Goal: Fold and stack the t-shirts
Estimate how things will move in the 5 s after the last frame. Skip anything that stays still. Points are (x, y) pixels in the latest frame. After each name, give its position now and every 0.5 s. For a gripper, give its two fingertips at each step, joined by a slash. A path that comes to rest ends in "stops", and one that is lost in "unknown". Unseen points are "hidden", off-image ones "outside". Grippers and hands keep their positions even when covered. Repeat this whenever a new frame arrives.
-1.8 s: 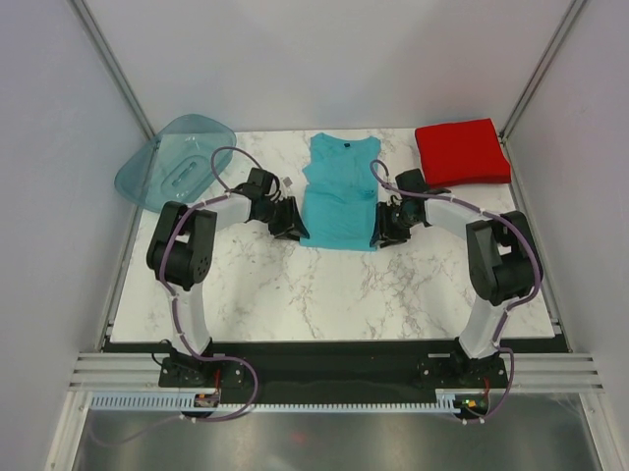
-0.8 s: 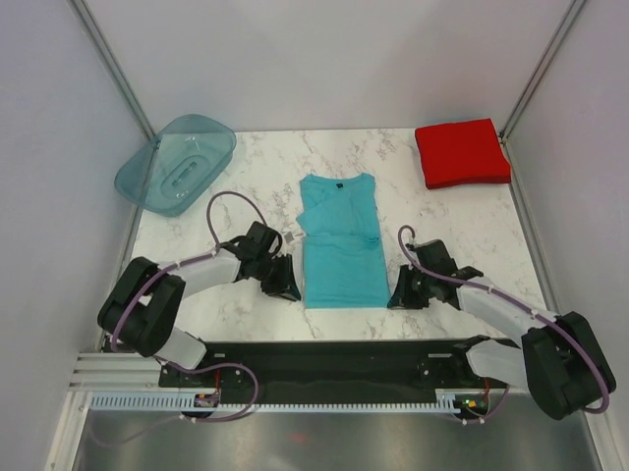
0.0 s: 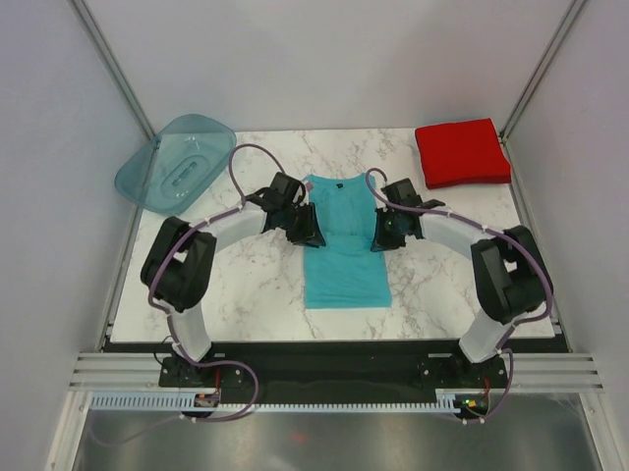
robot's left gripper: (319, 245)/(324, 244) (312, 241)/(316, 240) (310, 233)/(318, 231) (296, 289)/(305, 288) (301, 300)/(309, 298) (306, 300)/(306, 300) (301, 301)/(309, 299) (309, 305)/(313, 304) (312, 305)/(312, 305) (312, 306)/(312, 306) (314, 278)/(314, 278)
robot's right gripper: (373, 249)/(374, 249) (376, 235)/(376, 235) (375, 229)/(381, 230) (383, 272)/(395, 275) (384, 297)/(394, 301) (389, 301)/(389, 301) (388, 300)/(394, 303) (388, 300)/(393, 303) (391, 303)/(391, 303) (394, 307)/(394, 307) (392, 280)/(392, 280)

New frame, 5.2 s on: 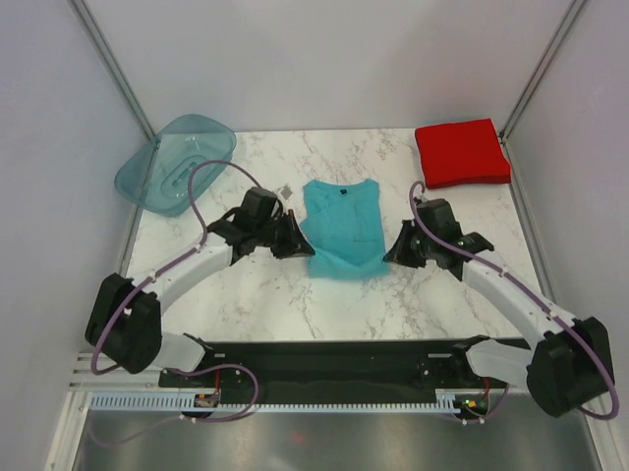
teal t-shirt: (344, 232) (343, 214) (341, 201) (337, 196) (337, 200) (337, 211) (335, 230) (334, 236) (334, 235) (333, 229) (327, 225)
robot's left gripper: (313, 252)/(313, 252) (311, 184)/(311, 184) (311, 167)/(311, 167) (300, 160)/(305, 157) (294, 194)/(301, 192) (302, 211)/(302, 211) (290, 241)/(296, 238) (294, 211)/(302, 210) (302, 201)/(302, 201) (295, 197)/(295, 197) (292, 196)/(292, 196)
robot's right gripper: (385, 259)/(385, 259) (373, 185)/(373, 185) (373, 172)/(373, 172) (369, 166)/(379, 170) (368, 191)/(379, 193) (371, 225)/(372, 225) (373, 257)/(383, 259) (366, 208)/(380, 207) (368, 209)/(371, 208) (367, 200)/(369, 200) (362, 197)/(368, 197)

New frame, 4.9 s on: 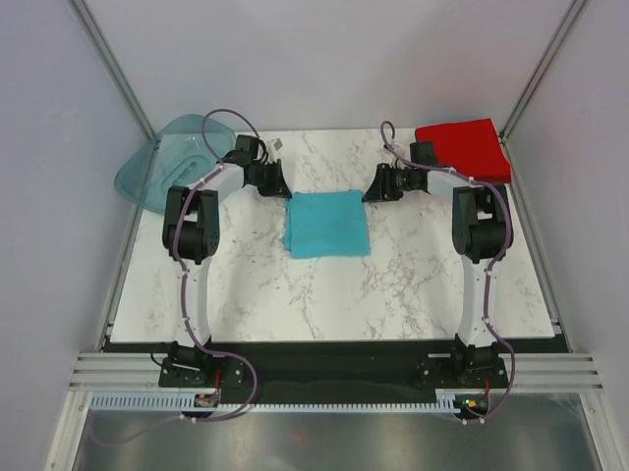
robot's left gripper: (292, 197)/(292, 197) (293, 194)/(293, 194) (292, 188)/(292, 188) (285, 169)/(288, 168) (295, 239)/(297, 238) (294, 229)/(296, 228) (306, 241)/(309, 240) (286, 227)/(289, 225) stops
robot's right gripper: (363, 200)/(370, 200) (359, 194)/(363, 195) (359, 193)/(363, 194) (358, 190)/(359, 190) (322, 241)/(322, 241) (328, 234)/(329, 234) (360, 202)/(374, 204) (354, 201)/(373, 204) (348, 200)/(366, 202) (347, 202)/(364, 201) (358, 210)/(359, 210)

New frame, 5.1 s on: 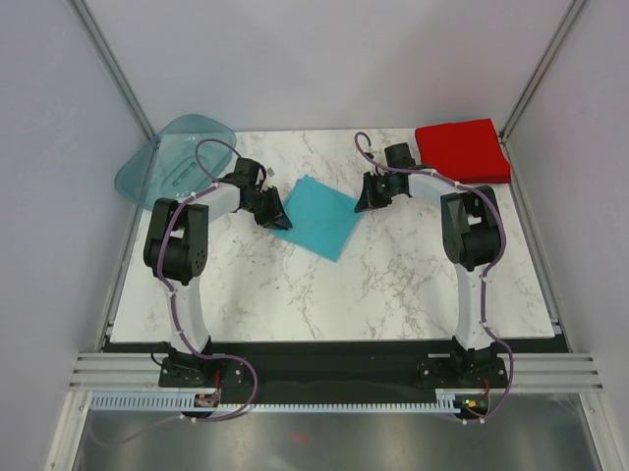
teal t-shirt: (317, 218) (340, 209) (394, 186) (438, 164) (444, 140) (456, 146) (453, 151) (456, 145) stops
robot's left gripper: (289, 228)/(292, 226) (285, 207)/(290, 205) (295, 229)/(300, 228) (298, 233)/(302, 232) (298, 233)/(302, 233) (298, 234)/(302, 233) (298, 235)/(303, 235) (299, 236)/(303, 235) (299, 239)/(303, 238) (299, 238)/(303, 238) (299, 231)/(303, 231)
robot's right gripper: (359, 210)/(359, 210) (377, 189)/(377, 189) (421, 162)/(421, 162) (455, 130)/(455, 130) (467, 104)/(467, 104) (487, 116)/(487, 116) (481, 123)/(481, 123) (489, 110)/(489, 110) (483, 115)/(483, 115) (487, 118)/(510, 111) (496, 105)/(496, 105)

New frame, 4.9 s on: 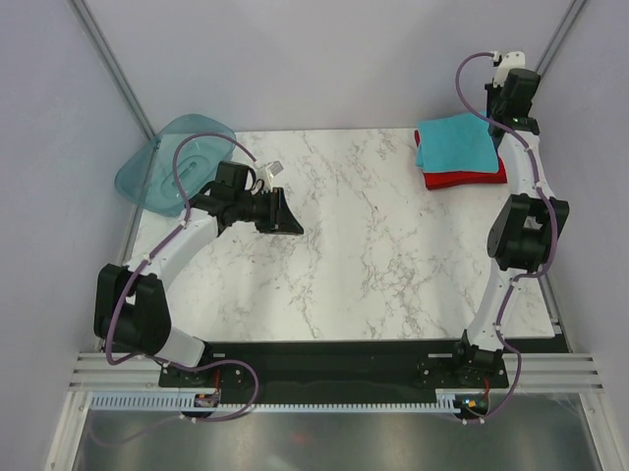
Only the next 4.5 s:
robot's left gripper: (298, 231)/(303, 231) (299, 231)/(303, 231) (299, 232)/(303, 231) (297, 233)/(302, 232) (297, 232)/(302, 232) (297, 233)/(302, 233) (297, 232)/(301, 232) (282, 188)/(290, 192) (262, 213)/(284, 223) (258, 217)/(281, 228)
robot's right gripper: (500, 104)/(500, 104) (481, 130)/(481, 130) (498, 105)/(499, 105) (469, 113)/(469, 113) (457, 136)/(457, 136) (439, 171)/(439, 171) (448, 165)/(448, 165) (418, 171)/(447, 179) (426, 219)/(457, 226) (431, 218)/(463, 226)

